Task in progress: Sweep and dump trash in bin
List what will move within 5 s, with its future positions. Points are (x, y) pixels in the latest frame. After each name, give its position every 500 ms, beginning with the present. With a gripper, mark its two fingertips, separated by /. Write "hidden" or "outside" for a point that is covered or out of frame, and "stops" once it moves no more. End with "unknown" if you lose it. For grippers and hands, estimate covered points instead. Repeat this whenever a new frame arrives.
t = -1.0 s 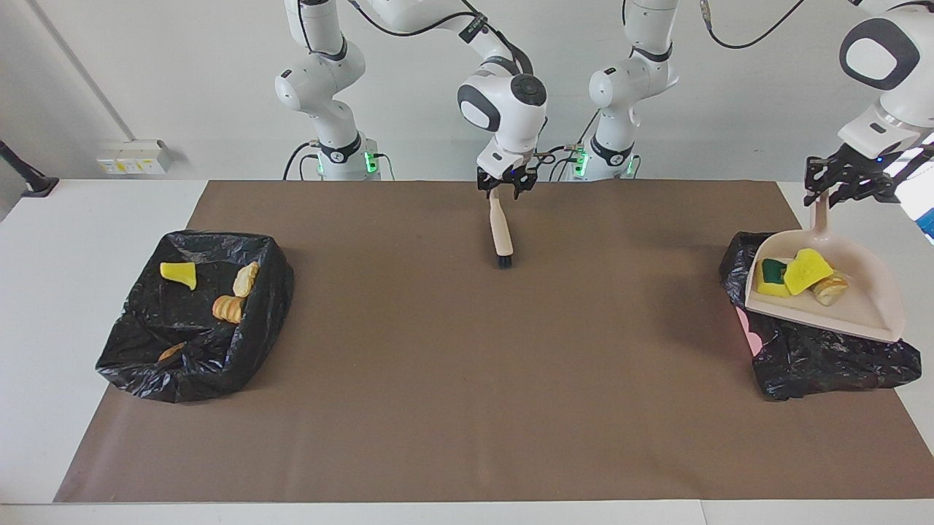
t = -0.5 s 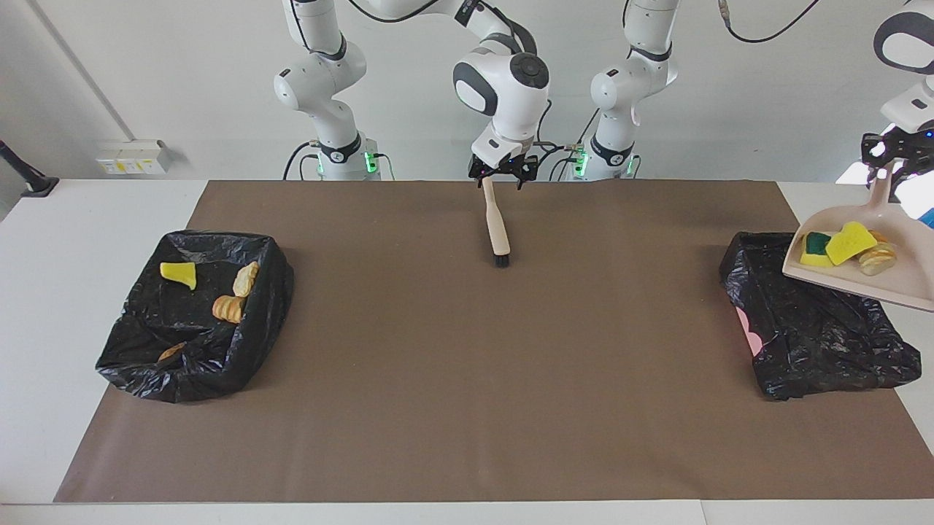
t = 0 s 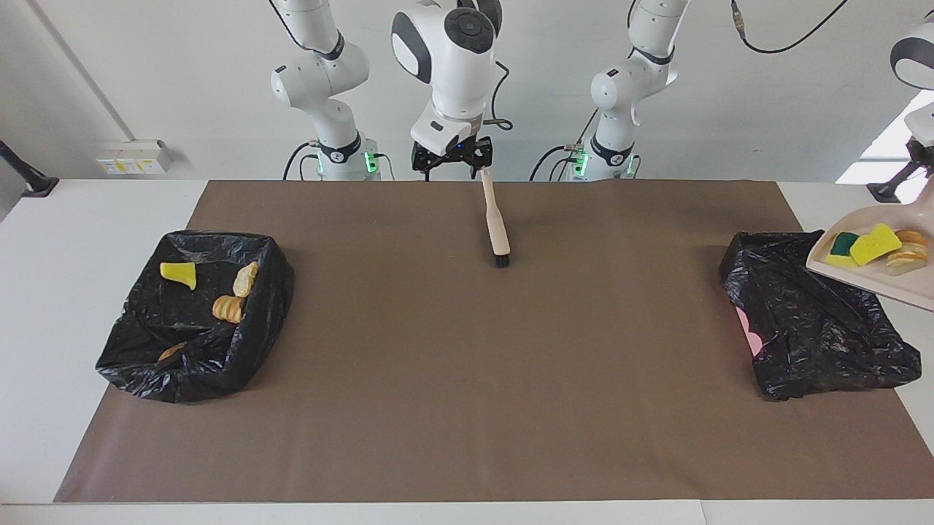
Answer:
beige dustpan: (889, 252) (896, 263) (897, 264) (898, 258) (882, 268) (859, 296) (812, 320) (736, 338) (512, 363) (492, 355) (485, 354)
green and yellow sponge: (843, 249) (819, 265) (815, 269) (801, 272) stops
yellow sponge piece: (874, 244) (838, 268) (826, 280) (812, 292) hidden hidden hidden (810, 292) stops
croissant: (906, 252) (871, 276) (858, 290) (843, 302) hidden hidden hidden (842, 300) stops
robot's left gripper: outside outside outside outside outside (837, 220)/(859, 222) (695, 250)/(713, 250) (544, 287)/(558, 287) (484, 281)/(498, 282) (478, 284)/(491, 285) (475, 287)/(505, 288)
robot's right gripper: (426, 179)/(468, 177) (341, 190)/(391, 186) (262, 193)/(316, 193) (216, 191)/(271, 195) (205, 178)/(259, 181) stops

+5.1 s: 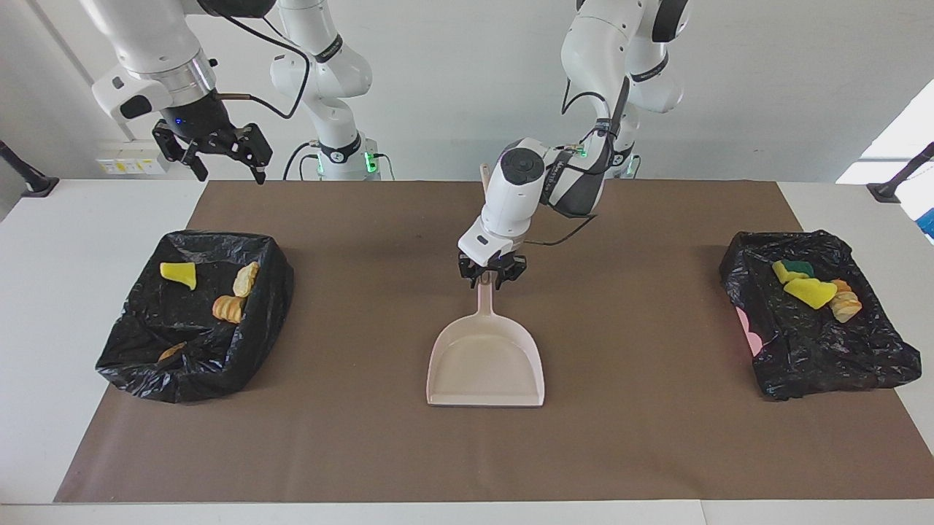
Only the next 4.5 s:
robot's left gripper: (481, 285)/(520, 286) (567, 279)/(609, 277) (644, 246)/(688, 248) (706, 237)/(750, 238) (753, 219)/(803, 221) (763, 187)/(819, 190) (742, 185)/(797, 186) (715, 179)/(768, 180) stops

